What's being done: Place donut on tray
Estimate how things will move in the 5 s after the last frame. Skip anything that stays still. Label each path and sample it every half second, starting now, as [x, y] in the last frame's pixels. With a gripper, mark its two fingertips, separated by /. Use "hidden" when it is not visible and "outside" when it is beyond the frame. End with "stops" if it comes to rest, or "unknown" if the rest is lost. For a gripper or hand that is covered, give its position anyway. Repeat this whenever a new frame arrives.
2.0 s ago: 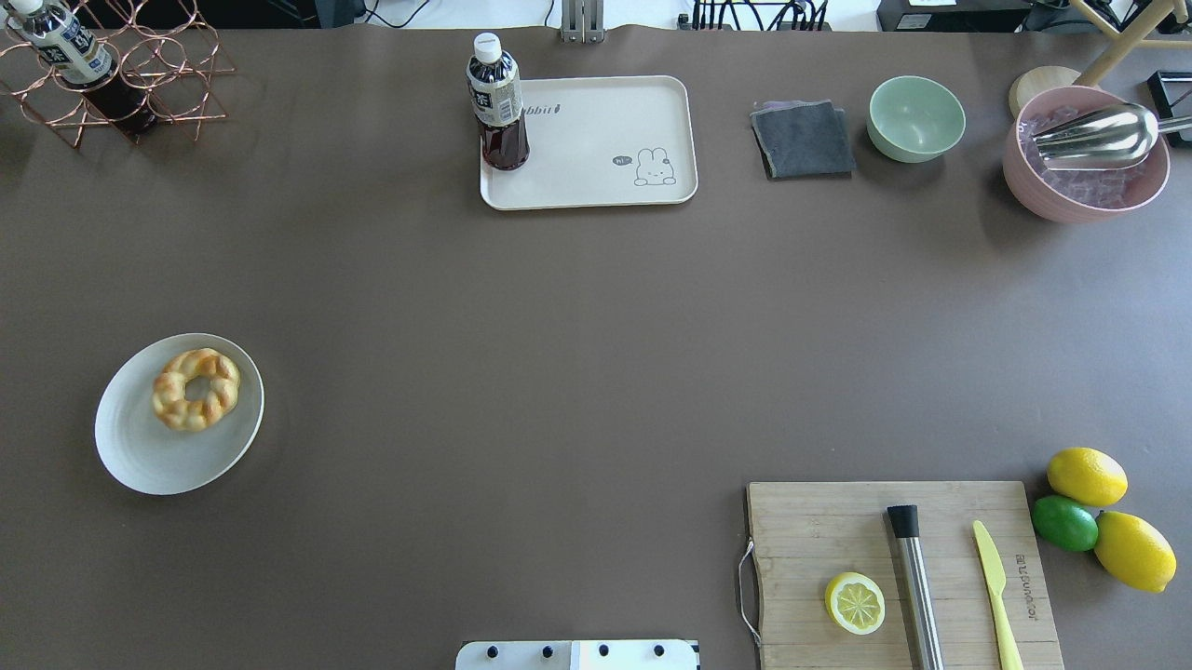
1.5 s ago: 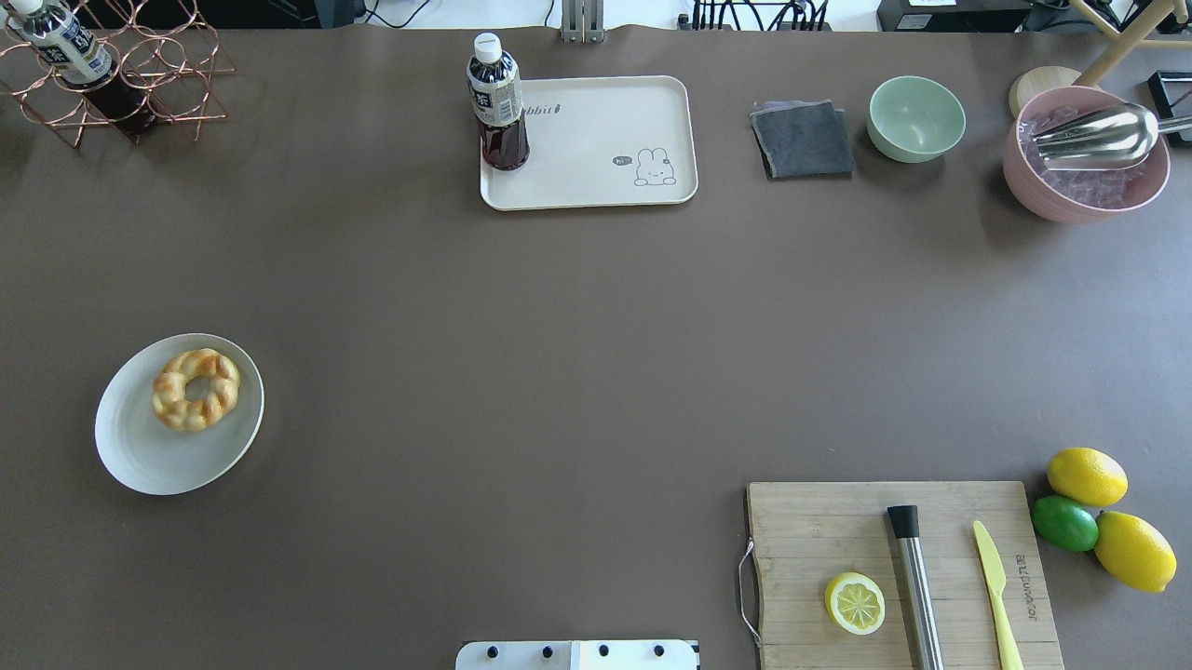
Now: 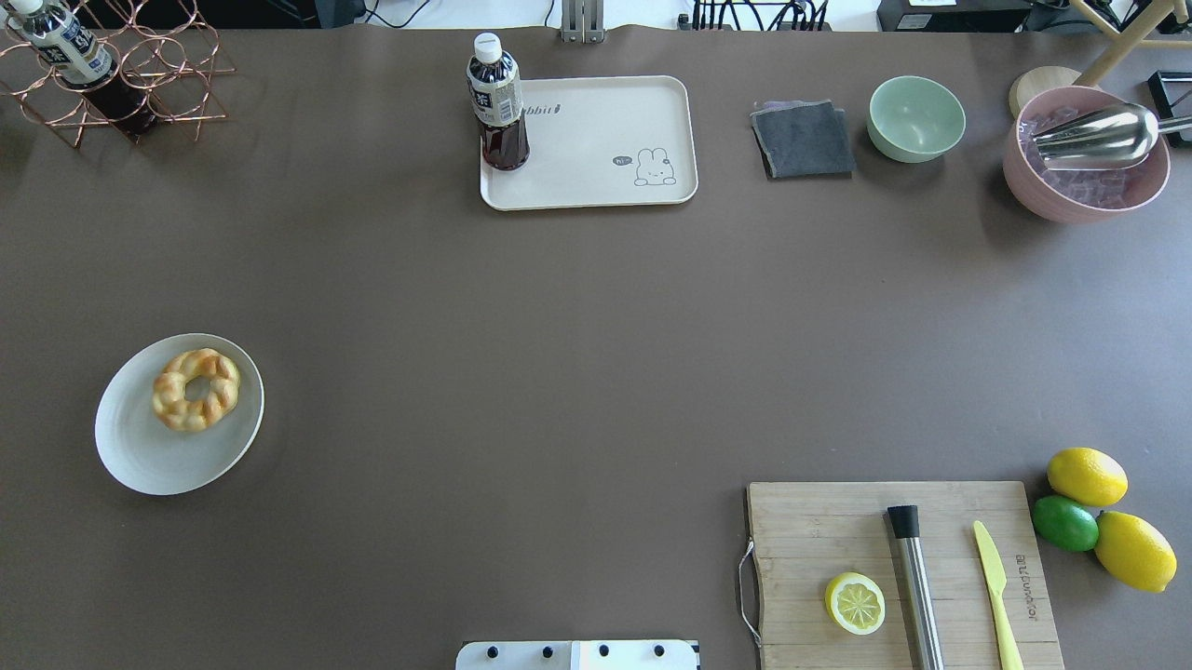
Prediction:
white round plate: [179, 413] [179, 413] [179, 413] [179, 413] [179, 413] [179, 413] [202, 398] [225, 382] [327, 326] [473, 319] [609, 375]
golden twisted donut: [196, 389] [196, 389] [196, 389] [196, 389] [196, 389] [196, 389] [218, 374] [241, 358] [335, 302] [470, 294] [597, 349]
robot's left gripper: outside [26, 263]/[87, 274] [45, 303]/[103, 314] [35, 335]/[88, 348] [76, 364]/[118, 374] [105, 389]/[127, 394] [127, 393]/[129, 393] [151, 377]/[152, 377] [262, 308]/[264, 308] [404, 319]/[406, 319] [535, 386]/[537, 386]
robot's right gripper: outside outside outside [1057, 255]/[1123, 260] [1001, 260]/[1065, 268] [996, 261]/[1060, 269] [995, 261]/[1059, 268] [969, 255]/[1032, 261] [915, 256]/[977, 262] [898, 264]/[961, 271] [864, 273]/[927, 281]

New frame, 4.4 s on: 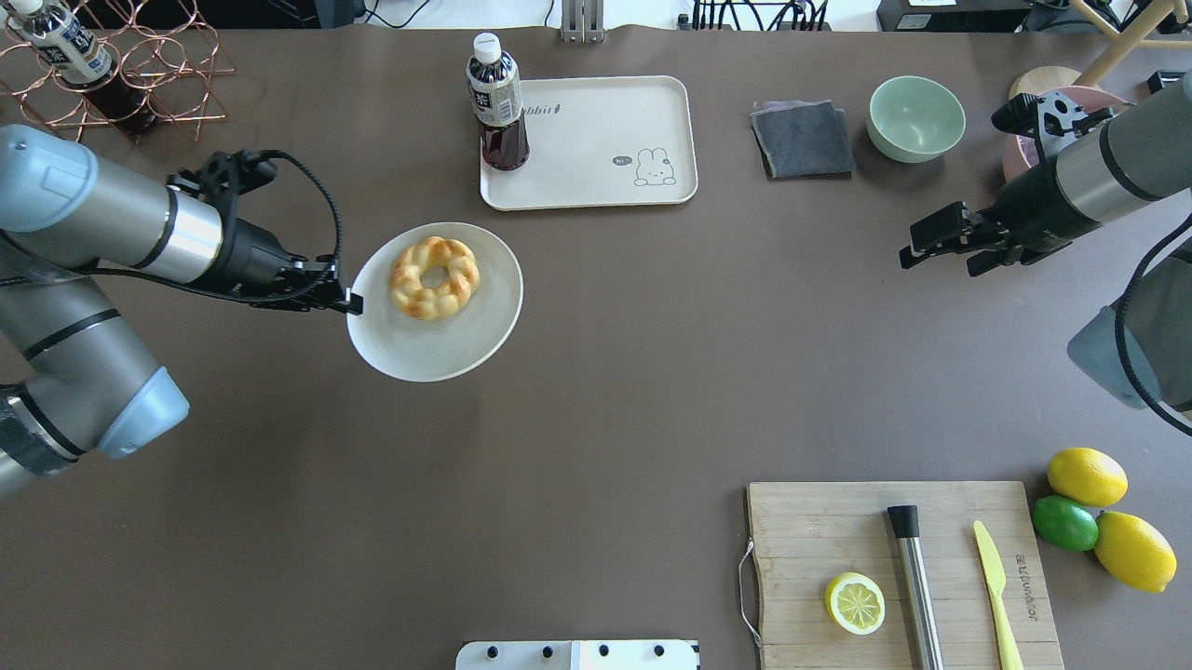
white round plate: [434, 301] [585, 368] [664, 387] [710, 379] [731, 362] [739, 355] [738, 354] [737, 351] [736, 345] [733, 330] [723, 289]
golden twisted donut: [434, 277] [575, 342] [652, 361] [695, 354] [713, 338] [719, 332] [719, 331] [719, 327] [718, 320] [715, 304] [706, 264]
robot's left gripper: [365, 307]/[366, 307] [504, 370]/[506, 370] [593, 405]/[595, 405] [621, 388]/[623, 387] [649, 372]/[651, 372] [652, 368]/[654, 368] [651, 367]/[653, 367] [652, 363]/[654, 363] [652, 360]/[655, 360] [633, 361]/[656, 355] [590, 368]/[652, 352]
robot's right gripper: [903, 262]/[966, 269] [873, 270]/[936, 277] [824, 286]/[889, 298] [790, 326]/[848, 337] [786, 348]/[829, 356] [801, 358]/[837, 365] [812, 366]/[841, 372] [820, 360]/[822, 361] [818, 359]/[820, 359] [825, 346]/[827, 347] [818, 324]/[820, 325]

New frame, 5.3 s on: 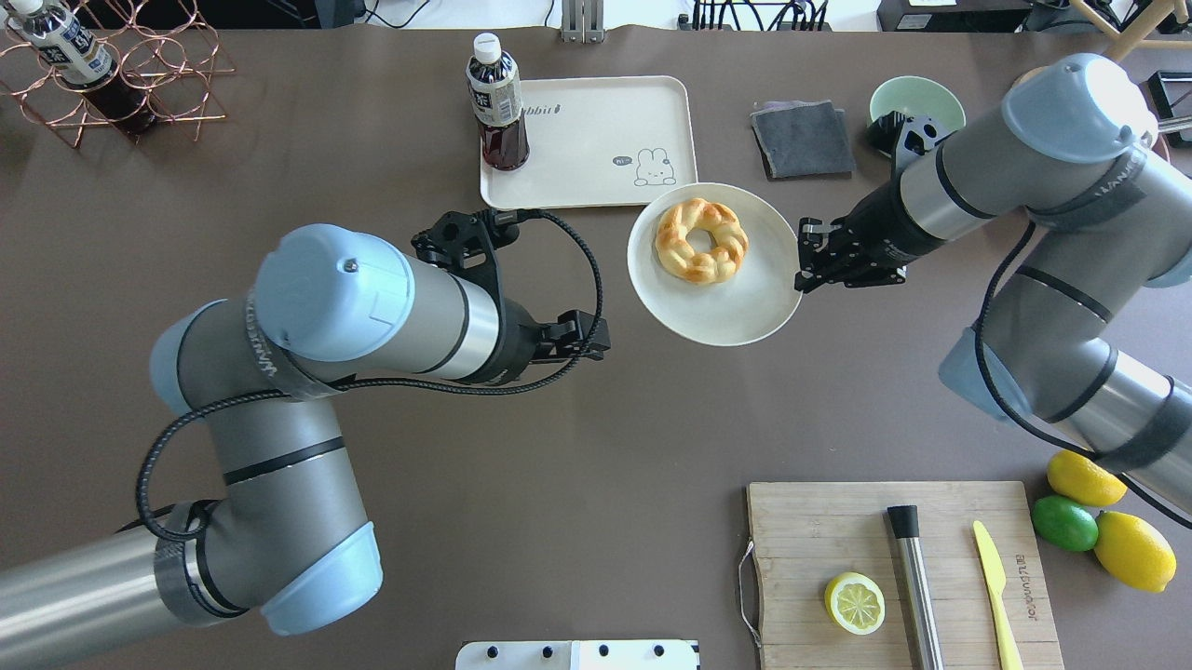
white round plate: [717, 264] [666, 187] [643, 128] [632, 124] [623, 128] [613, 132] [621, 139] stops
golden twisted donut: [700, 240] [655, 166] [637, 111] [628, 108] [619, 111] [611, 115] [618, 126] stops
robot's left gripper: [527, 368]/[602, 350] [417, 336]/[490, 321] [307, 299]/[379, 291] [249, 282]/[321, 279] [50, 220]/[119, 226] outside outside outside outside outside outside
robot's right gripper: [800, 287]/[802, 288] [743, 212]/[744, 213] [715, 153]/[717, 154] [693, 131]/[695, 132] [683, 145]/[684, 146] [681, 155]/[683, 156] [671, 146]/[692, 155] [732, 92]/[792, 110] [970, 78]/[1042, 81] outside outside

